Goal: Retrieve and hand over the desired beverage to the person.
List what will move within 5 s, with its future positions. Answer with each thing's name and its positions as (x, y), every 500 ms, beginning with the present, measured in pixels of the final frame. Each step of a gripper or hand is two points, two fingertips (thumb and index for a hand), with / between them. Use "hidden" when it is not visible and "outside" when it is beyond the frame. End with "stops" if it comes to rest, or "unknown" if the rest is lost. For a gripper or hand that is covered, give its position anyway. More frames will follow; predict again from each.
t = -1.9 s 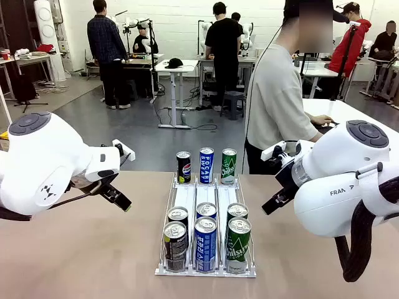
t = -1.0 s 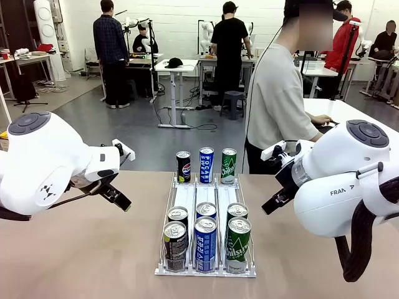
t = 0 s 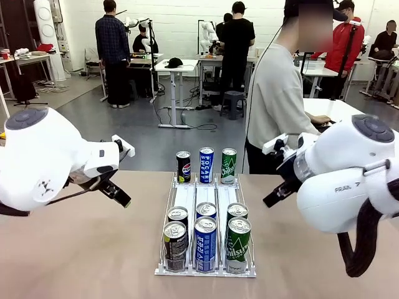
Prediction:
black serving tray: (340, 126) (340, 126) (340, 126) (340, 126) (320, 124) (309, 126) (266, 123) (242, 121) (218, 119) (216, 119) (201, 119)
hand on the left: outside outside outside (353, 135)/(357, 141) (312, 130)/(317, 136) (281, 125)/(284, 132) (229, 116)/(229, 123) (201, 113)/(201, 119) (174, 110)/(172, 116) (168, 110)/(166, 116) (150, 112)/(150, 119)
hand on the right: (324, 123)/(330, 120) (322, 119)/(329, 117) (321, 116)/(328, 114) (320, 112)/(326, 111) (324, 111)/(330, 112) (325, 115)/(334, 118) (293, 116)/(300, 121) (279, 116)/(283, 122) (264, 116)/(266, 123) (266, 115)/(267, 123) (249, 113)/(252, 121)
robot's left gripper: (127, 204)/(107, 189) (113, 147)/(92, 131) (111, 138)/(90, 123) (84, 111)/(63, 103) (22, 85)/(13, 85) (7, 74)/(3, 81) (10, 77)/(3, 83) stops
robot's right gripper: (288, 188)/(266, 202) (325, 138)/(298, 154) (332, 130)/(304, 147) (360, 120)/(335, 124) outside outside outside stops

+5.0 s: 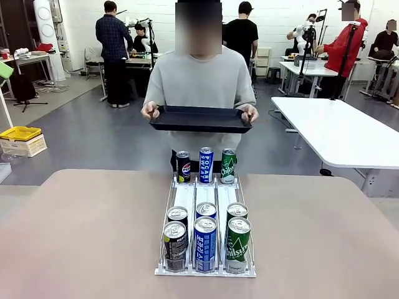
black serving tray: (201, 119) (201, 119) (202, 120) (206, 122) (207, 123) (206, 124) (204, 125) (204, 127) stops
blue Pocari Sweat can with English lettering: (206, 165) (206, 165) (206, 165) (206, 165) (206, 165) (206, 165) (206, 165) (204, 148) (206, 135) (208, 121) (209, 108)
hand on the left: (150, 112)/(150, 119) (151, 112)/(150, 120) (151, 113)/(150, 120) (159, 114)/(158, 121) (162, 116)/(161, 123) (161, 116)/(159, 123) (160, 117)/(157, 124) (160, 119)/(158, 126) stops
hand on the right: (249, 113)/(252, 121) (249, 113)/(252, 121) (249, 113)/(252, 120) (252, 115)/(255, 122) (236, 119)/(241, 122) (205, 133)/(219, 141) (199, 148)/(214, 155) (197, 131)/(213, 137) (199, 117)/(216, 123) (201, 103)/(218, 109) (203, 88)/(220, 95)
robot's left gripper: (9, 77)/(3, 83) (9, 77)/(3, 83) (9, 77)/(3, 83) (9, 77)/(3, 83) (9, 77)/(3, 83) (26, 85)/(19, 87) (36, 87)/(28, 88) stops

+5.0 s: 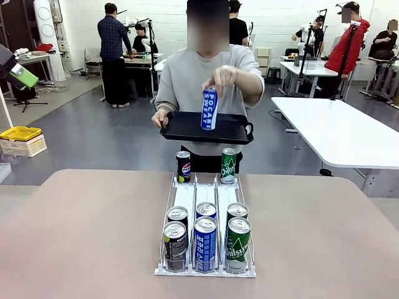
blue Pocari Sweat can with English lettering: (209, 108) (206, 145) (206, 152) (206, 159) (206, 166) (206, 166) (206, 166) hidden hidden hidden hidden
hand on the right: (203, 88)/(220, 95) (199, 128)/(215, 135) (217, 127)/(229, 136) (234, 127)/(242, 138) (251, 127)/(256, 140) (246, 126)/(249, 134) (248, 126)/(251, 133) (251, 124)/(255, 132) (253, 123)/(257, 131) stops
robot's left gripper: (34, 86)/(26, 87) (34, 86)/(26, 87) (41, 89)/(34, 90) (137, 132)/(124, 122) (201, 184)/(168, 169) (217, 182)/(180, 172) (216, 186)/(180, 176) (225, 213)/(184, 205) (228, 219)/(188, 215) (222, 219)/(183, 217) (222, 224)/(185, 222)

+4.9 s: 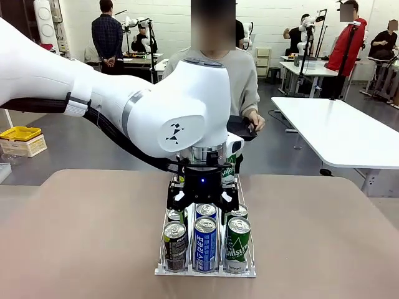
black serving tray: (208, 126) (208, 127) (208, 127) (208, 127) (209, 127) (209, 127) (210, 126) (210, 124) (209, 121) (204, 136) (203, 149)
blue Pocari Sweat can with Korean lettering: (205, 244) (205, 244) (205, 244) (205, 244) (205, 244) (207, 239) (209, 203) (209, 152) (212, 142) stops
blue Pocari Sweat can with white wave: (206, 228) (206, 228) (206, 228) (206, 228) (206, 228) (206, 228) (206, 235) (206, 244) stops
hand on the left: outside outside outside outside outside outside outside (166, 115)/(161, 124) (161, 112)/(155, 119) (149, 121)/(142, 129) (142, 133)/(134, 142)
hand on the right: (255, 123)/(257, 130) (255, 123)/(258, 130) (256, 123)/(258, 130) (256, 124)/(258, 130) (257, 124)/(259, 131) (257, 123)/(259, 131) (258, 121)/(260, 129) (260, 116)/(260, 126) (261, 111)/(263, 123) (266, 119)/(268, 136) (268, 126)/(271, 147)
robot's left gripper: (222, 222)/(184, 220) (224, 225)/(187, 224) (224, 229)/(187, 227) (217, 232)/(193, 231) (216, 235)/(194, 234) (216, 236)/(194, 234) (225, 193)/(197, 190) (224, 134)/(195, 132) (225, 127)/(198, 126) stops

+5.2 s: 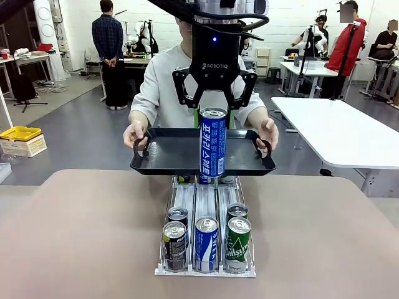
black serving tray: (203, 152) (203, 153) (204, 154) (205, 155) (207, 154) (208, 152) (209, 150) (209, 149) (208, 149) (208, 134) (206, 121)
blue Pocari Sweat can with Korean lettering: (213, 143) (213, 143) (209, 139) (196, 121) (185, 115) (187, 132) (186, 135) (186, 136) (185, 137) (186, 121) (188, 109)
hand on the left: (140, 137)/(132, 146) (140, 138)/(132, 148) (141, 137)/(134, 148) (143, 136)/(135, 147) (144, 137)/(137, 147) (145, 137)/(138, 145) (146, 136)/(139, 143) (147, 136)/(140, 144) (147, 137)/(140, 144) (150, 125)/(145, 131) (156, 112)/(152, 120)
hand on the right: (269, 126)/(272, 149) (270, 125)/(273, 150) (272, 125)/(274, 151) (276, 126)/(277, 154) (279, 126)/(279, 154) (280, 124)/(281, 152) (280, 121)/(281, 149) (278, 121)/(280, 149) (277, 120)/(278, 148) (272, 108)/(273, 131) (261, 100)/(263, 119)
robot's left gripper: (227, 128)/(199, 126) (227, 128)/(199, 126) (227, 128)/(199, 126) (203, 100)/(179, 98) (195, 105)/(176, 104) (198, 121)/(178, 120) (197, 124)/(177, 123) (202, 120)/(174, 119) (204, 117)/(172, 117) (209, 91)/(172, 90) (168, 57)/(132, 55)

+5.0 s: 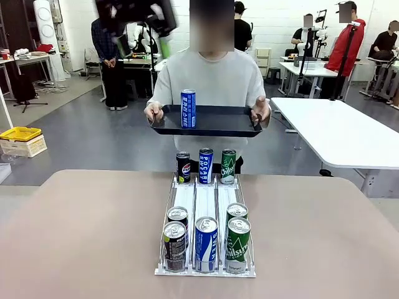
blue Pocari Sweat can with Korean lettering: (188, 109) (187, 111) (188, 117) stops
green Chilsung Cider can: (228, 166) (228, 166) (228, 166) (228, 166) (228, 166) (228, 166) (228, 166) (229, 161) (232, 132) (234, 98) (234, 90)
hand on the left: (156, 112)/(152, 120) (157, 113)/(155, 120) (159, 119)/(156, 126) stops
hand on the right: (261, 100)/(263, 119) (254, 105)/(254, 120) (250, 117)/(253, 125) (246, 123)/(252, 129) (228, 137)/(244, 145) (221, 148)/(239, 153) (221, 151)/(238, 154) (221, 146)/(239, 149) (223, 115)/(242, 119) (226, 79)/(246, 82) (224, 70)/(245, 73)
robot's left gripper: (168, 57)/(132, 55) (109, 133)/(84, 130) (107, 142)/(82, 139) (108, 141)/(83, 138) (69, 126)/(59, 118) outside outside outside stops

